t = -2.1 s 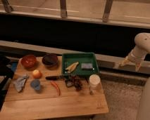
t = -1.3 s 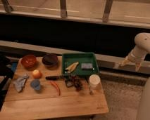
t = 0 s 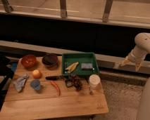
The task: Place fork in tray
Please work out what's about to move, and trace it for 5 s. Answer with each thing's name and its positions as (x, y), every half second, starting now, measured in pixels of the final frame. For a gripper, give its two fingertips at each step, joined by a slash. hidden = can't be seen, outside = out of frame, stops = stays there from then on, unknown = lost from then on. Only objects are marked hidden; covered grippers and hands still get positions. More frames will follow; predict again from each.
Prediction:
robot's right gripper: (124, 65)/(139, 70) (116, 63)/(131, 67) (105, 63)/(119, 65) (102, 67)/(116, 67) (102, 70)/(116, 70) (103, 80)/(117, 80) (101, 88)/(115, 88) (98, 93)/(111, 91) (93, 95)/(106, 92) (89, 96)/(102, 93) (84, 94)/(97, 91)

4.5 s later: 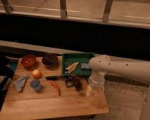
metal fork: (89, 87) (89, 87) (89, 87) (89, 87) (89, 87) (89, 87) (89, 87) (90, 88) (92, 87) (95, 83) (95, 81)
white paper cup: hidden hidden (94, 81) (94, 81) (94, 81) (95, 80) (97, 80) (97, 80) (101, 85) (106, 96) hidden
robot's right gripper: (89, 96)/(102, 93) (84, 94)/(97, 91) (82, 94)/(95, 90) (83, 94)/(95, 91) (84, 94)/(96, 90) (86, 94)/(98, 91) (88, 95)/(98, 93) (93, 94)/(94, 94) (93, 94)/(94, 94) (94, 90)/(95, 90) (95, 84)/(96, 84)

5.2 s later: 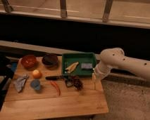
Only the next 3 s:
metal fork: (95, 80) (97, 74) (94, 65) (90, 56) (83, 63) (80, 66) (79, 70)
robot's right gripper: (95, 81)/(96, 80) (98, 73)/(99, 73) (99, 62)/(100, 62) (91, 56)/(92, 56) (81, 61)/(87, 60) (77, 66)/(85, 64) (73, 68)/(85, 65)

